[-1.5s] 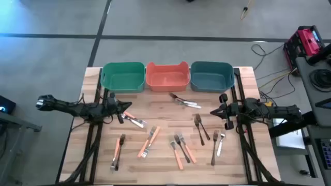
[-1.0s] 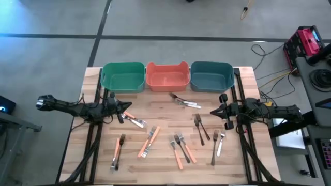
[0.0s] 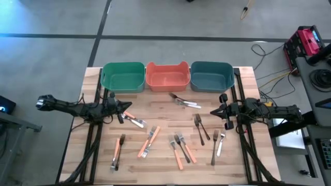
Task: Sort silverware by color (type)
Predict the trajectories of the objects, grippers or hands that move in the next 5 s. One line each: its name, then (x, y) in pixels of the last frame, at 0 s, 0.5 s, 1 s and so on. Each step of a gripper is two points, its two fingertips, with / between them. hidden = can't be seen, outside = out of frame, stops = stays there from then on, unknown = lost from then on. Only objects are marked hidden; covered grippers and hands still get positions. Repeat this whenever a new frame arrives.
robot's left gripper: (132, 103)/(132, 103) (132, 103)/(132, 103) (132, 103)/(132, 103) (132, 103)/(132, 103) (125, 93)/(125, 93) (119, 89)/(119, 89) (130, 95)/(130, 95) (136, 104)/(136, 104) (133, 94)/(133, 94) (130, 90)/(130, 90) (130, 90)/(130, 90)
robot's right gripper: (208, 115)/(208, 115) (208, 115)/(208, 115) (208, 115)/(208, 115) (210, 109)/(210, 109) (205, 100)/(205, 100) (195, 98)/(195, 98) (184, 97)/(184, 97) (178, 99)/(178, 99) (171, 102)/(171, 102) (177, 120)/(177, 120) (199, 132)/(199, 132)

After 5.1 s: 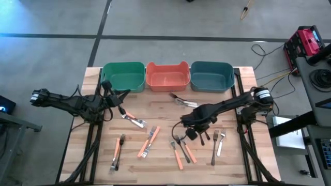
black fork: (199, 131) (199, 131) (199, 131) (199, 131) (195, 132) (186, 128) (164, 98) (154, 64) (164, 67) (167, 71) (167, 73)
robot's right gripper: (200, 132)/(200, 132) (201, 131)/(201, 131) (196, 131)/(200, 128) (196, 131)/(198, 129) (197, 130)/(197, 130) (184, 129)/(184, 129) (161, 97)/(161, 97) (146, 57)/(146, 57) (162, 65)/(162, 65) (165, 73)/(165, 73) (165, 73)/(165, 73)

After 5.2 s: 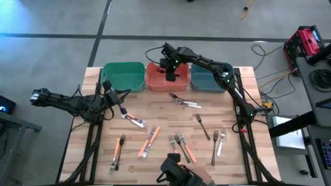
robot's left gripper: (131, 90)/(131, 90) (131, 89)/(131, 89) (131, 89)/(131, 89) (131, 89)/(131, 89) (131, 89)/(131, 89) (131, 89)/(131, 89) (131, 89)/(131, 89) (130, 87)/(130, 87) (126, 79)/(126, 79) (121, 76)/(121, 76) (119, 75)/(119, 75)

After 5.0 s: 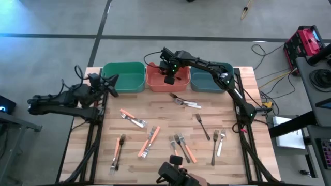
robot's left gripper: (119, 75)/(119, 75) (119, 77)/(119, 77) (119, 77)/(119, 77) (119, 77)/(119, 77) (119, 77)/(119, 77) (132, 93)/(132, 93) (140, 108)/(140, 108) (140, 117)/(140, 117) (141, 117)/(141, 117) (140, 119)/(140, 119) (139, 119)/(139, 119)
robot's right gripper: (167, 75)/(167, 75) (168, 76)/(168, 75) (168, 76)/(168, 76) (167, 76)/(167, 75) (164, 69)/(164, 68) (162, 68)/(162, 67) (176, 90)/(176, 90) (181, 98)/(181, 98) (181, 103)/(181, 103) (184, 105)/(184, 105) (192, 99)/(192, 98)

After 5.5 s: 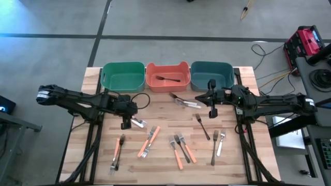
orange-handled fork: (133, 117) (133, 117) (133, 117) (133, 117) (133, 117) (132, 116) (132, 115) (132, 112) (131, 108) (131, 94) (124, 74)
robot's left gripper: (134, 115)/(134, 115) (134, 117)/(134, 117) (134, 118)/(134, 119) (135, 115)/(135, 121) (134, 114)/(134, 119) (134, 113)/(134, 118) (134, 113)/(134, 118) (135, 114)/(135, 114) (137, 110)/(137, 110) (138, 94)/(138, 95) (130, 76)/(130, 76)

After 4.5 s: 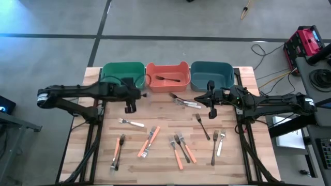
orange-handled fork: (131, 94) (124, 74) (122, 73) (118, 72) (118, 73) (118, 73) (118, 72) (121, 75) (122, 76) (123, 78) (124, 78)
robot's left gripper: (138, 94)/(138, 95) (130, 76)/(130, 76) (128, 73)/(128, 73) (121, 72)/(121, 72) (120, 73)/(120, 73) (121, 72)/(121, 73) (120, 71)/(120, 71) (123, 74)/(123, 74) (124, 75)/(124, 76) (126, 77)/(126, 77) (127, 78)/(127, 78)

